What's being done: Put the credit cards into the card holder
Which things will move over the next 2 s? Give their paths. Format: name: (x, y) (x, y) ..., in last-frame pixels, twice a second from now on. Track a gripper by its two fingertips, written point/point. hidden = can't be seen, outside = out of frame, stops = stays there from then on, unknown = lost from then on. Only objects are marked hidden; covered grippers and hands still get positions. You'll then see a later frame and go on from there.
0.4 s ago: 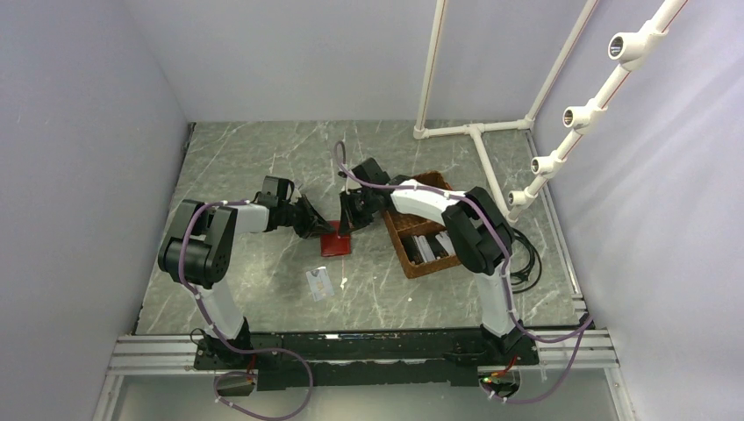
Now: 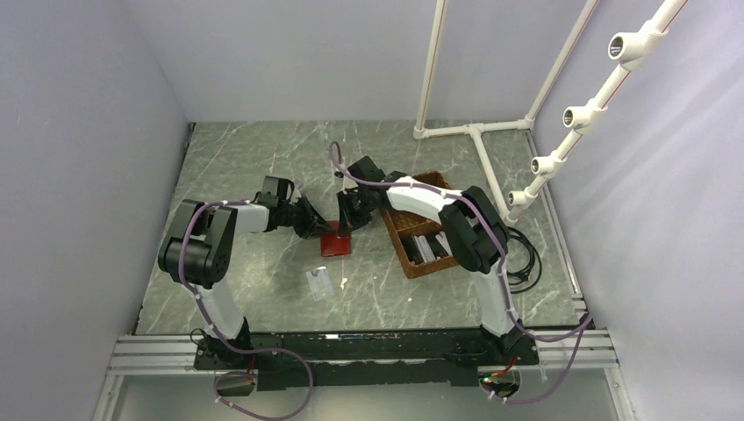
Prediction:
red card holder: (335, 238) (335, 238) (335, 238) (335, 238) (303, 229)
robot's left gripper: (334, 230)/(334, 230) (334, 230)/(334, 230) (334, 230)/(335, 229) (305, 210)/(318, 198) (280, 228)/(299, 218)
robot's right gripper: (339, 235)/(339, 235) (335, 239)/(335, 239) (335, 237)/(335, 237) (330, 217)/(351, 213) (316, 245)/(332, 242)

